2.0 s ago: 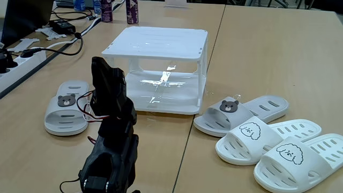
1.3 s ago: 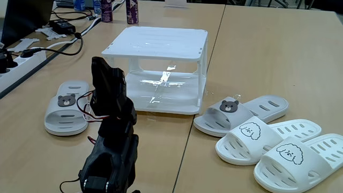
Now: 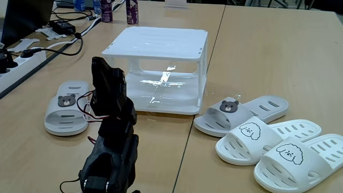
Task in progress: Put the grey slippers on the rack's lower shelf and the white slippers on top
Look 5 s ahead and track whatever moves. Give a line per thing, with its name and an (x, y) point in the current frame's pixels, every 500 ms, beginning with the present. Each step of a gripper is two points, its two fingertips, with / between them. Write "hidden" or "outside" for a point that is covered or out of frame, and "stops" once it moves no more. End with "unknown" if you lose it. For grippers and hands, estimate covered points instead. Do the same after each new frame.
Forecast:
grey bear slipper: (68, 108) (68, 108) (68, 108) (68, 108) (68, 108) (68, 108) (68, 108) (68, 108) (70, 93) (101, 103) (126, 101)
gripper: (97, 59)/(97, 59) (120, 27)/(120, 27) (143, 77)/(143, 78) (63, 115)/(63, 115) (58, 108)/(58, 116) (68, 97)/(67, 109) (65, 98)/(64, 110) (66, 95)/(65, 101) (70, 77)/(70, 78) (112, 81)/(111, 82) (123, 78)/(123, 79)

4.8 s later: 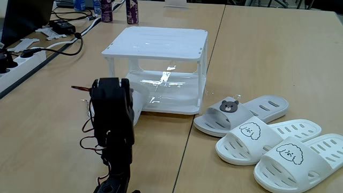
grey bear slipper: (124, 105) (130, 94) (134, 86) stops
gripper: (124, 86)/(124, 87) (124, 74)/(124, 74) (134, 64)/(134, 65) (133, 64)/(131, 76) (132, 77)/(129, 90) (127, 60)/(127, 65) (138, 94)/(138, 94) (170, 114)/(170, 114) (194, 102)/(193, 105) (210, 103)/(207, 113) (222, 101)/(219, 111)

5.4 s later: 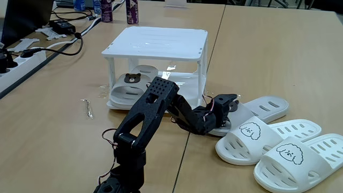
grey bear slipper: (241, 115) (228, 112) (216, 110) (204, 107) (188, 108) (173, 108) (158, 109) (155, 92) (168, 85) (175, 87) (174, 90)
gripper: (238, 96)/(234, 106) (243, 89)/(242, 90) (233, 67)/(232, 67) (196, 86)/(196, 86) (173, 82)/(173, 82) (162, 83)/(162, 83) (150, 90)/(150, 90) (149, 72)/(149, 72) (162, 66)/(162, 66) (175, 72)/(175, 73) (178, 72)/(175, 84)

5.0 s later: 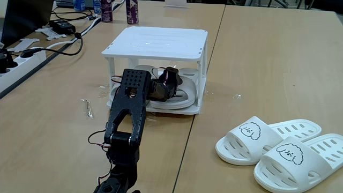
white dog slipper: (266, 140) (266, 140) (266, 140) (266, 140) (266, 140) (266, 140) (266, 140) (266, 140) (267, 138) (277, 118) (281, 55)
gripper: (178, 72)/(175, 84) (178, 79)/(174, 91) (174, 74)/(170, 87) (209, 67)/(208, 67) (221, 96)/(221, 97) (212, 122)/(212, 122) (229, 133)/(228, 137) (245, 123)/(241, 135) (262, 119)/(259, 129) (275, 100)/(275, 100) (287, 30)/(287, 31)

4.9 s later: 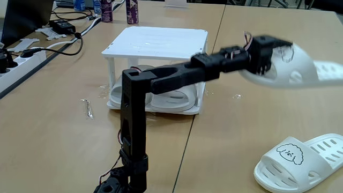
white dog slipper: (294, 68) (233, 6) (150, 15) (106, 16) (123, 11) (141, 28) (138, 35) stops
gripper: (292, 44)/(291, 44) outside outside outside outside (143, 14)/(142, 15) (130, 20)/(129, 28) (130, 20)/(128, 34) (129, 19)/(126, 34) outside (171, 42)/(171, 42)

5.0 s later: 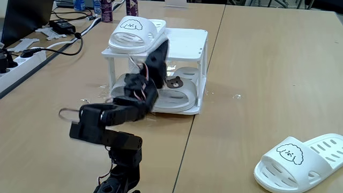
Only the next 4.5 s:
white dog slipper: (303, 162) (303, 162) (303, 162) (303, 162) (303, 162) (317, 154) (333, 124) (309, 42) (241, 21) (170, 26)
gripper: (171, 42)/(171, 42) (202, 114)/(202, 115) (260, 162)/(258, 166) (289, 159)/(286, 166) (293, 150)/(290, 157) (311, 141)/(310, 144) outside (315, 16)/(315, 17) (232, 2)/(232, 3) (171, 9)/(171, 10)

